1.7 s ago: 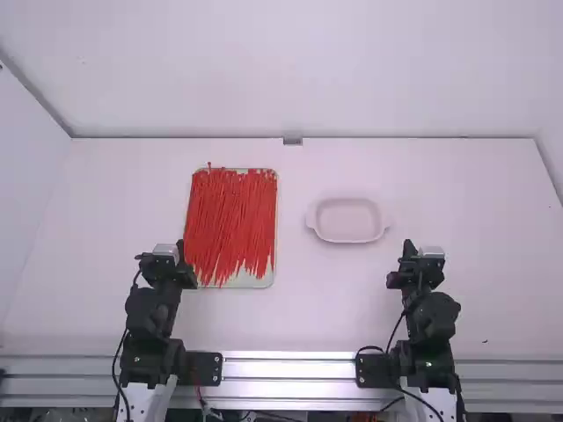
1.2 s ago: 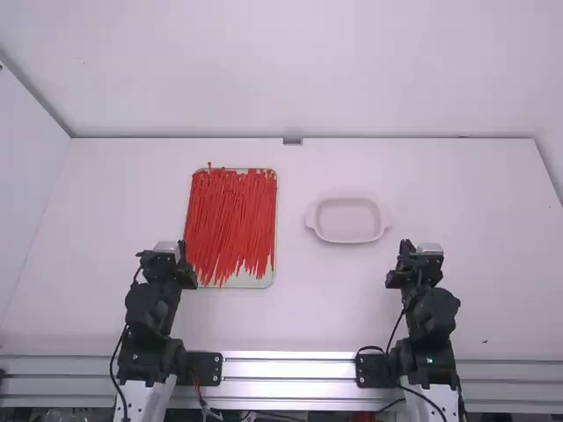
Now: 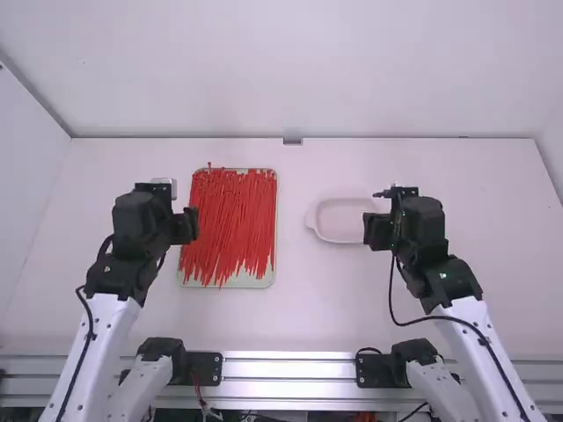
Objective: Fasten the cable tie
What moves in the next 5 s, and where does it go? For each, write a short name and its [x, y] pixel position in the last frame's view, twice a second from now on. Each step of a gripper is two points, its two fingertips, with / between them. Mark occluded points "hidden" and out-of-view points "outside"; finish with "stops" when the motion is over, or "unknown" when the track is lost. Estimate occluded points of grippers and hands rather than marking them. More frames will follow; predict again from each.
robot's left gripper: [168, 210]/[197, 209] [170, 200]/[206, 197] [170, 198]/[209, 196] [169, 186]/[208, 183] [179, 174]/[215, 172] [189, 181]/[220, 180] [200, 173]/[220, 173] [204, 181]/[221, 181] [212, 190]/[222, 190] [213, 187]/[220, 187] [212, 185]/[221, 185]
robot's right gripper: [363, 213]/[393, 212] [344, 198]/[381, 196] [331, 207]/[370, 202] [335, 205]/[374, 202] [329, 204]/[368, 199] [331, 203]/[370, 199] stops

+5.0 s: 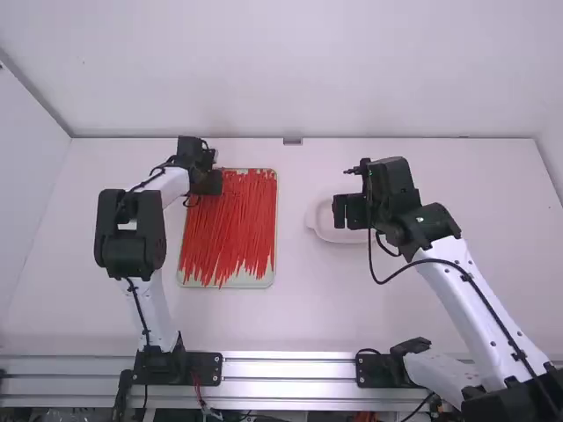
red cable tie: [199, 225] [199, 225] [199, 225] [199, 225] [199, 225] [199, 225] [199, 225] [199, 225] [199, 225] [200, 218] [199, 197]
robot's left gripper: [212, 185]/[221, 185] [214, 190]/[220, 190] [214, 192]/[219, 192] [214, 192]/[218, 192] [215, 192]/[216, 192] [212, 190]/[220, 190] [214, 190]/[218, 190] [215, 190]/[220, 190] [217, 193]/[220, 193] [216, 186]/[218, 186] [208, 164]/[210, 164]

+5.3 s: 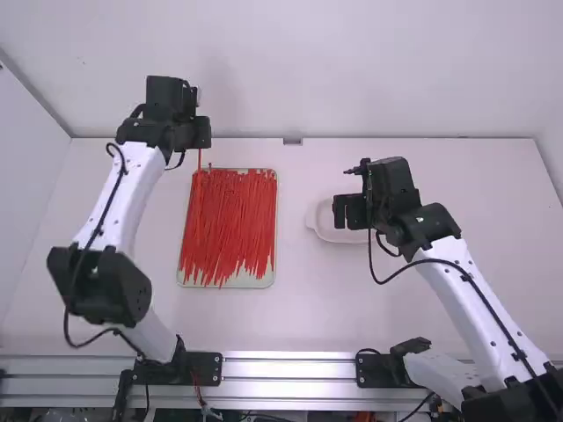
red cable tie: [199, 184] [207, 200] [215, 215] [239, 193] [265, 189] [269, 188] [274, 188] [296, 173] [321, 155] [314, 154] [296, 154]
robot's left gripper: [201, 131]/[203, 131] [190, 152]/[192, 152] [207, 156]/[209, 156] [232, 134]/[233, 134] [258, 131]/[259, 131] [259, 127]/[260, 128] [260, 126]/[262, 126] [245, 118]/[274, 128] [221, 102]/[251, 119] [250, 94]/[263, 132] [270, 99]/[270, 141]
robot's right gripper: [334, 206]/[373, 202] [329, 204]/[368, 199] [308, 194]/[342, 186] [280, 190]/[306, 172] [261, 197]/[287, 176] [262, 192]/[272, 183] [267, 187]/[267, 187] [289, 173]/[289, 173] [322, 153]/[322, 153] [310, 156]/[310, 156] [294, 157]/[294, 157]

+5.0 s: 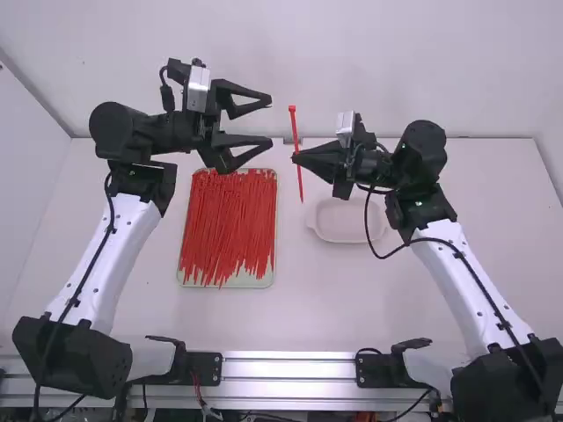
red cable tie: [296, 154] [284, 164] [285, 165] [285, 164] [281, 160] [269, 157] [257, 155] [259, 166] [271, 178] [281, 183] [288, 184]
robot's left gripper: [270, 99]/[270, 141] [280, 111]/[278, 140] [284, 120]/[283, 132] [283, 121]/[283, 121] [276, 107]/[276, 107] [252, 91]/[252, 91] [250, 100]/[250, 100] [255, 111]/[255, 111] [273, 129]/[273, 129] [281, 135]/[281, 135] [286, 137]/[286, 137]
robot's right gripper: [294, 157]/[294, 157] [281, 169]/[281, 169] [281, 169]/[281, 169] [281, 169]/[281, 169] [285, 186]/[289, 147] [290, 199]/[291, 151] [305, 202]/[308, 152] [302, 208]/[300, 163] [288, 227]/[280, 187] [291, 224]/[288, 203] [290, 216]/[289, 208]

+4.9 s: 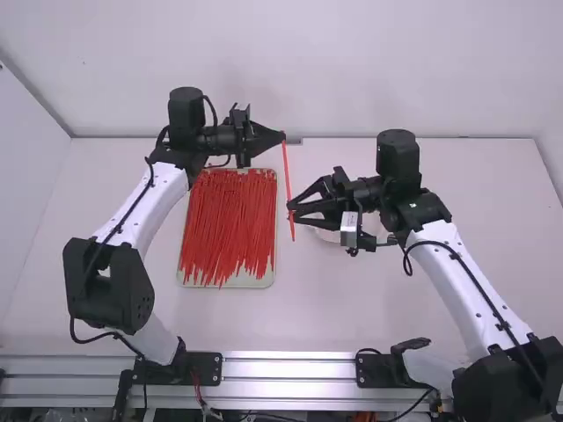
red cable tie: [288, 186] [289, 179] [285, 166] [283, 155] [286, 148] [284, 152] [280, 159] stops
robot's left gripper: [285, 137]/[285, 137] [287, 133]/[287, 133] [288, 134]/[288, 134] [284, 133]/[284, 133] [280, 119]/[280, 119] [281, 120]/[281, 120] [281, 132]/[281, 132] [284, 138]/[284, 138] stops
robot's right gripper: [290, 218]/[289, 208] [290, 211]/[290, 211] [283, 186]/[283, 186] [284, 154]/[284, 154] [288, 157]/[288, 157] [283, 167]/[283, 167] stops

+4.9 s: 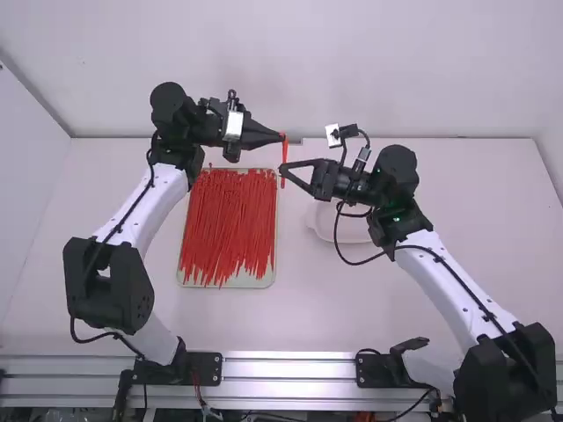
robot's left gripper: [285, 137]/[285, 137] [287, 138]/[287, 138] [287, 138]/[287, 138] [288, 139]/[288, 139] [289, 140]/[289, 140] [287, 137]/[287, 137] [287, 138]/[287, 138] [288, 140]/[288, 140] [288, 143]/[288, 143] [292, 145]/[292, 145] [299, 145]/[299, 145]
robot's right gripper: [281, 168]/[281, 168] [280, 168]/[280, 168] [279, 168]/[279, 168] [279, 168]/[279, 168] [279, 166]/[279, 166] [279, 168]/[279, 168] [280, 166]/[280, 166] [280, 165]/[280, 165] [283, 160]/[283, 160] [291, 154]/[291, 154] [293, 151]/[293, 151]

